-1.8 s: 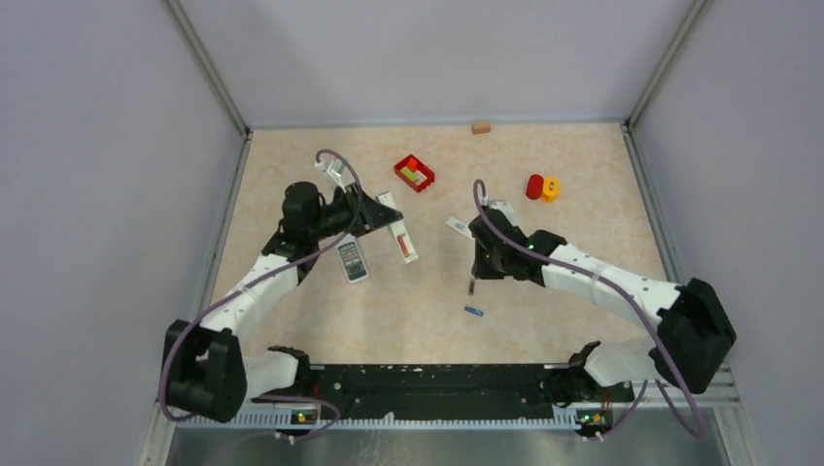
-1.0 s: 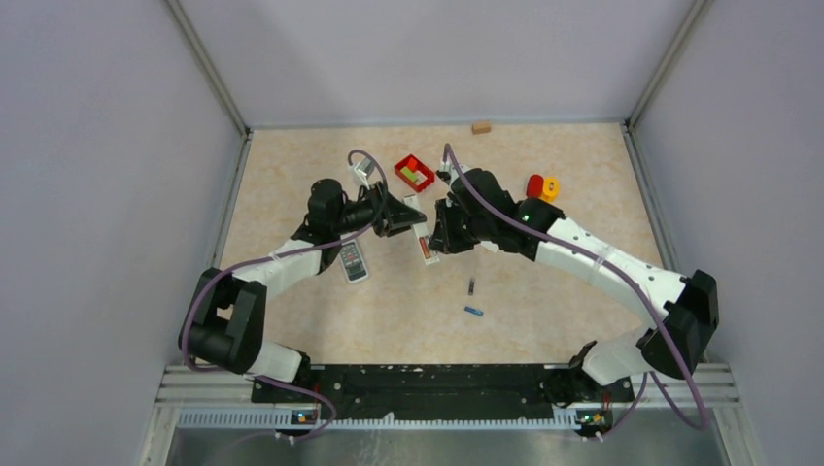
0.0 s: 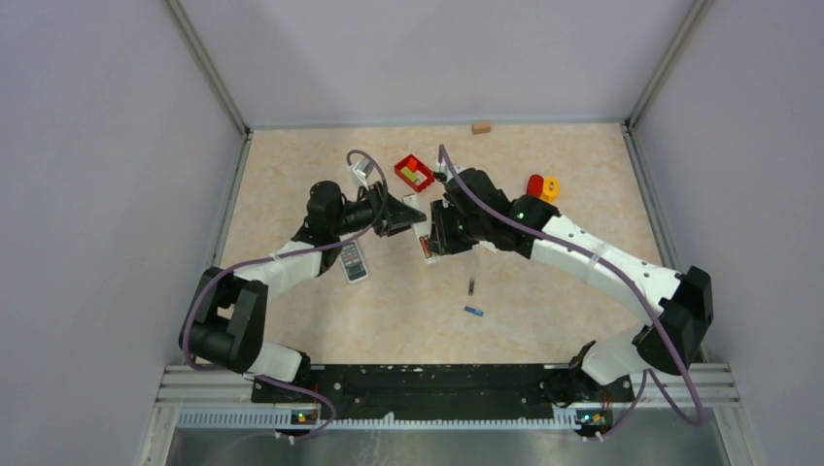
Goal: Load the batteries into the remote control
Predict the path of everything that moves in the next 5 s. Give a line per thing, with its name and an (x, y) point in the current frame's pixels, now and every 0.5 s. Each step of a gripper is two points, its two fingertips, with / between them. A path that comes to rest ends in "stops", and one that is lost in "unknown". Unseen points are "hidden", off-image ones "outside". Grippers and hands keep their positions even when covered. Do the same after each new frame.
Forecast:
white remote control: (421, 230) (419, 237) (414, 251) (403, 262) (404, 260) (396, 256) (365, 233) (363, 234) (387, 236) (416, 238) (419, 237)
dark battery: (430, 246) (427, 252) (421, 265) (411, 278) (417, 277) hidden (453, 291) (453, 291) (447, 271) (439, 249) (435, 256)
robot's left gripper: (424, 219)/(425, 215) (418, 228)/(421, 224) (413, 244)/(420, 242) (402, 256)/(410, 254) (399, 249)/(409, 249) (390, 246)/(399, 245) (358, 218)/(367, 215) (357, 223)/(366, 220) (374, 225)/(382, 223) (419, 226)/(424, 224) (424, 224)/(428, 222)
robot's right gripper: (429, 247)/(435, 246) (431, 245)/(438, 244) (442, 273)/(454, 274) (437, 277)/(450, 279) (427, 278)/(438, 282) (434, 283)/(444, 287) (445, 279)/(457, 283) (452, 288)/(460, 291) (454, 285)/(455, 285) (438, 249)/(438, 249) (433, 260)/(433, 260)

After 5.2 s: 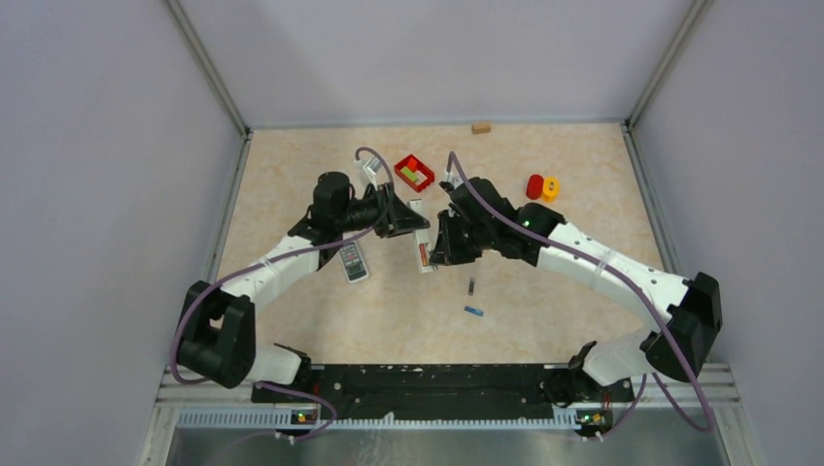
white remote control: (421, 237) (422, 237) (423, 236) (422, 226) (420, 214) (419, 204) (418, 199) (415, 198) (410, 200) (406, 206) (405, 207)
dark battery: (434, 259) (429, 256) (431, 255) (430, 244) (429, 230) (427, 217) (426, 211) (422, 211) (419, 215) (416, 222) hidden
robot's left gripper: (425, 225)/(429, 222) (425, 226)/(429, 224) (427, 225)/(430, 222) (426, 221)/(428, 216) (423, 204)/(424, 198) (422, 191)/(420, 182) (421, 190)/(419, 181) (419, 189)/(418, 182) (414, 185)/(413, 179) (408, 193)/(410, 188) (406, 196)/(409, 193)
robot's right gripper: (433, 260)/(434, 260) (428, 261)/(433, 260) (424, 253)/(431, 253) (427, 238)/(437, 238) (433, 234)/(454, 240) (434, 216)/(445, 221) (436, 215)/(443, 219) (434, 214)/(438, 217) (429, 216)/(432, 219) (424, 226)/(431, 230) (426, 227)/(453, 221)

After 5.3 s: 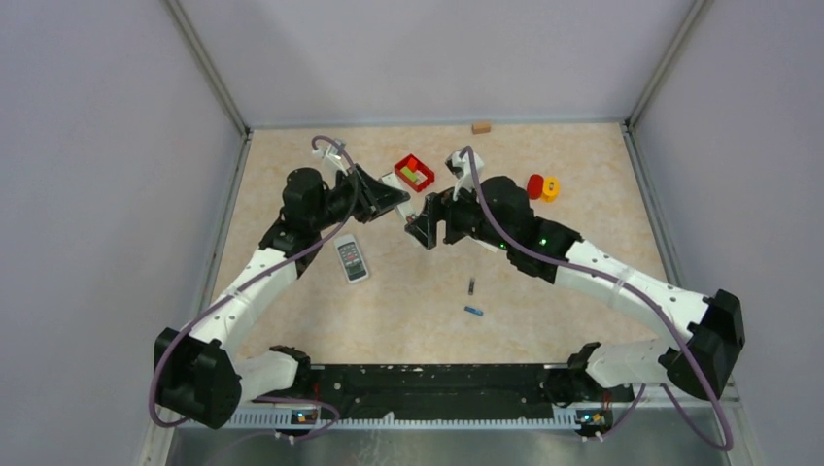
white remote control: (404, 209) (406, 209) (408, 209) (408, 209) (406, 210) (404, 211) (404, 210) (415, 216) (440, 239) (445, 246) (447, 250)
dark battery: hidden hidden (418, 228) (418, 229) (417, 230) (416, 232) hidden hidden hidden hidden (462, 255)
robot's left gripper: (404, 198)/(408, 194) (406, 197)/(409, 193) (411, 196)/(413, 193) (409, 197)/(411, 194) (407, 197)/(410, 194) (406, 200)/(409, 196) (404, 200)/(407, 196) (379, 211)/(394, 189) (356, 234)/(372, 209) (360, 237)/(376, 212) (363, 238)/(378, 214)
robot's right gripper: (408, 224)/(433, 211) (422, 226)/(440, 220) (424, 225)/(430, 224) (422, 227)/(425, 226) (420, 226)/(443, 222) (397, 217)/(422, 204) (399, 220)/(408, 214) (413, 218)/(422, 211) (444, 249)/(449, 241) (449, 260)/(453, 251) (451, 260)/(456, 249)

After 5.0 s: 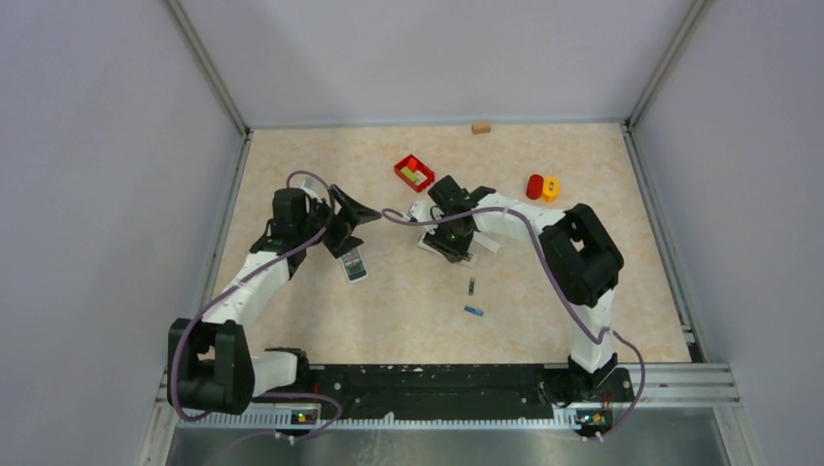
white battery cover: (472, 234) (472, 234) (472, 234) (472, 234) (471, 234) (471, 235) (469, 234) (466, 231) (452, 243) stops
robot's left gripper: (363, 238)/(378, 214) (362, 238)/(378, 214) (363, 239)/(379, 215) (364, 240)/(380, 217) (367, 240)/(383, 217) (377, 241)/(392, 219) (380, 240)/(395, 218) (392, 239)/(406, 218) (412, 232)/(423, 216) (420, 231)/(426, 222) (427, 226)/(427, 226)
robot's right gripper: (451, 260)/(456, 250) (459, 233)/(468, 219) (467, 235)/(477, 223) (465, 236)/(474, 227) (467, 235)/(472, 229) (467, 235)/(472, 229) (467, 233)/(472, 227) (461, 232)/(466, 226) (445, 244)/(449, 237) stops

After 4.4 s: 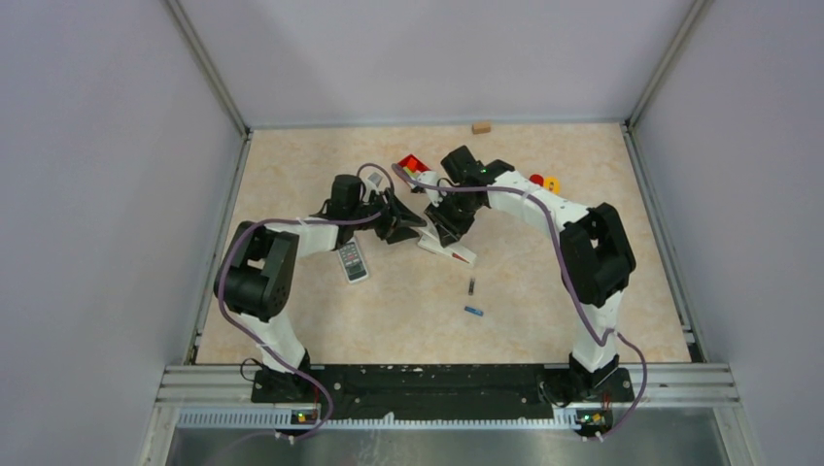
white battery cover: (448, 245) (448, 245) (449, 234) (447, 212) (444, 201) (442, 198) (442, 200) (445, 205) (452, 234) (449, 238) (449, 243)
robot's left gripper: (419, 232)/(426, 222) (426, 226)/(426, 225) (426, 220)/(426, 220) (425, 197)/(425, 197) (422, 190)/(422, 190) (417, 187)/(417, 187) (416, 187)/(416, 187) (414, 198)/(416, 188) (395, 225)/(411, 207) (398, 236)/(411, 224) (404, 245)/(416, 234)
robot's right gripper: (443, 244)/(447, 238) (442, 245)/(446, 239) (446, 244)/(464, 229) (458, 228)/(478, 241) (461, 202)/(469, 212) (462, 200)/(467, 205) (460, 204)/(463, 208) (461, 209)/(461, 209) (463, 236)/(463, 236) (456, 237)/(457, 238) (459, 243)/(459, 244)

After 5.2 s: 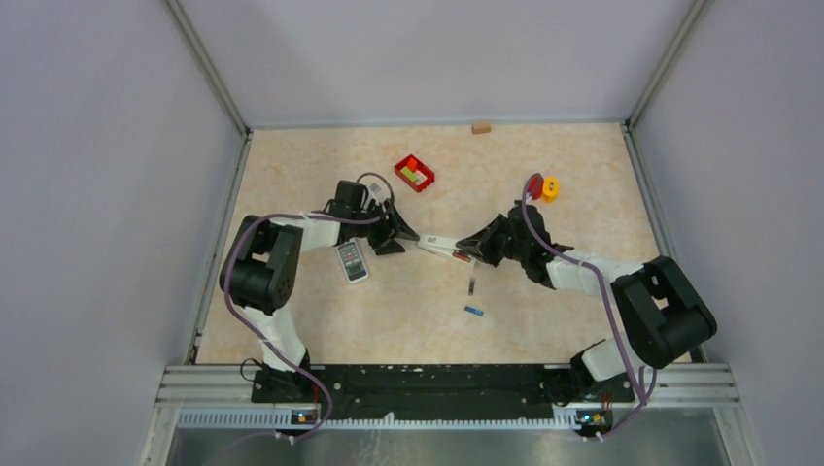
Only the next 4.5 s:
robot's right gripper: (459, 244)/(460, 245) (463, 250)/(464, 251) (463, 252)/(463, 253) (464, 252)/(464, 253) (464, 251)/(465, 252) (469, 256)/(476, 264) (478, 261)/(485, 268) (473, 261)/(483, 268) (469, 259)/(476, 265) (469, 257)/(477, 262)

